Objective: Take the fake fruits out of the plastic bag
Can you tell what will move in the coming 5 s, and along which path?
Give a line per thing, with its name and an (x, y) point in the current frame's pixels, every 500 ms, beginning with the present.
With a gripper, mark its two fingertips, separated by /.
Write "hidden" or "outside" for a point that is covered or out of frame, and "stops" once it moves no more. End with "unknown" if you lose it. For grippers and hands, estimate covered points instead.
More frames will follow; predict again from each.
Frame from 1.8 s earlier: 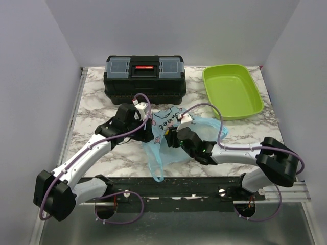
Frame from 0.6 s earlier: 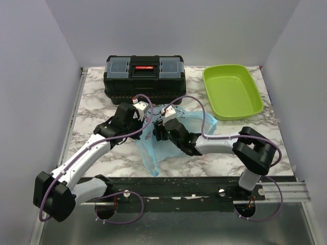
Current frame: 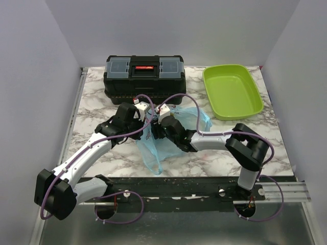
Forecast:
light blue plastic bag: (171, 134) (171, 133) (172, 133) (175, 131) (175, 130) (175, 138) stops
small dark plum: hidden hidden (157, 134) (164, 133) (172, 117) (172, 110) (193, 93) hidden hidden (213, 87) (212, 87)
yellow mango: (172, 120) (173, 124) hidden (171, 122) (177, 131) (178, 131) (174, 132) stops
robot's left gripper: (143, 133)/(143, 133) (143, 133)/(144, 133) (144, 134)/(144, 134) (146, 134)/(146, 134) (147, 134)/(147, 134) (146, 130)/(147, 130) (144, 126)/(144, 126) (143, 126)/(144, 127) (143, 127)/(144, 127) (144, 128)/(145, 128) (146, 129)/(146, 129)
robot's right gripper: (150, 129)/(158, 125) (145, 139)/(155, 132) (152, 136)/(161, 131) (160, 134)/(169, 130) (165, 121)/(175, 117) (163, 113)/(173, 109) (184, 94)/(197, 93) (214, 84)/(225, 87) (213, 81)/(222, 85) (208, 82)/(221, 88) (214, 85)/(227, 91)

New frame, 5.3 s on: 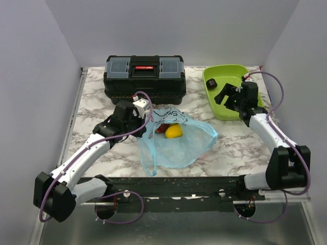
light blue plastic bag: (176, 138) (174, 139) (172, 139) (172, 139) (172, 137) (173, 133) (173, 133) (173, 133) (172, 134) (173, 133) (172, 131)
robot's right gripper: (216, 98)/(229, 103) (191, 104)/(203, 102) (158, 137)/(167, 132) (160, 138)/(170, 132) (155, 130)/(167, 122) (152, 126)/(163, 119) (148, 126)/(160, 119) (149, 124)/(158, 119) (156, 117)/(159, 116) (155, 125)/(164, 121) (146, 125)/(160, 117)

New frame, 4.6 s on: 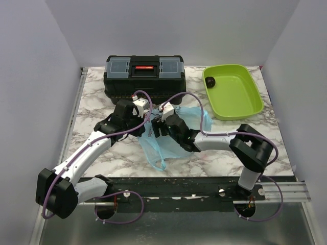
light blue plastic bag: (173, 133) (171, 130) (171, 127) (172, 129) (169, 129) (164, 128) (163, 127) (163, 128) (163, 128) (166, 129) (168, 128)
dark red apple: hidden hidden hidden (155, 119) (153, 119) hidden hidden hidden (156, 115) (159, 113) (181, 100)
yellow mango: hidden (175, 125) hidden hidden hidden hidden hidden hidden (167, 120) stops
robot's left gripper: (145, 130)/(145, 130) (145, 130)/(145, 130) (145, 130)/(145, 130) (145, 130)/(145, 130) (139, 129)/(140, 129) (135, 129)/(136, 129) (134, 129)/(135, 129) (134, 129)/(135, 129) (135, 128)/(135, 128) (141, 130)/(141, 130) (142, 129)/(143, 129)
robot's right gripper: (152, 126)/(164, 120) (147, 126)/(160, 117) (151, 123)/(157, 120) (163, 127)/(165, 126) (151, 122)/(161, 117) (145, 117)/(158, 110) (142, 115)/(152, 110) (147, 116)/(156, 112) (154, 119)/(163, 115) (158, 117)/(167, 112) (181, 104)/(192, 100)

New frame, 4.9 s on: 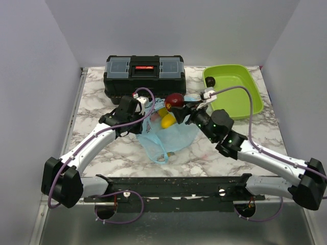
dark red apple: (174, 102) (209, 92) (228, 86) (225, 83) (223, 81) (221, 83) stops
robot's right gripper: (172, 106)/(183, 102) (213, 94)/(226, 96) (231, 86)/(239, 92) (223, 82)/(231, 88) (222, 80)/(229, 85) (218, 79)/(229, 87) (224, 86)/(235, 94) (221, 95)/(232, 102) (170, 105)/(181, 104) (160, 119)/(169, 119) (164, 119)/(173, 120)

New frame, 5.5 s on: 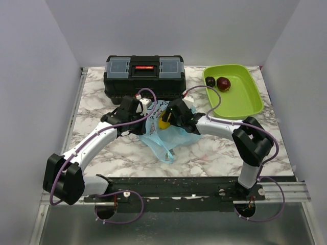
yellow mango: (165, 121) (165, 122) (165, 122) (163, 121) (171, 119) (199, 108) (226, 88) (239, 88) stops
robot's right gripper: (163, 117)/(175, 121) (163, 117)/(174, 121) (165, 117)/(173, 120) (158, 116)/(165, 117) (167, 112)/(174, 112) (198, 102)/(207, 103) (229, 77)/(239, 81) (242, 81)/(251, 84) (240, 82)/(248, 85) (236, 78)/(246, 82) (235, 79)/(247, 85)

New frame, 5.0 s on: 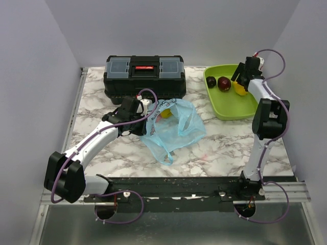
small yellow fruit: (166, 113) (166, 113) (166, 113) (166, 113) (166, 113) (165, 113) hidden hidden hidden (167, 117) (165, 121)
robot's right gripper: (235, 79)/(247, 85) (230, 95)/(240, 102) (204, 95)/(215, 98) (167, 113)/(178, 111) (165, 126)/(170, 126) (160, 118)/(165, 120) (167, 117)/(172, 121) (163, 109)/(172, 118) (163, 107)/(168, 114) (166, 111)/(169, 114) (166, 117)/(169, 120)

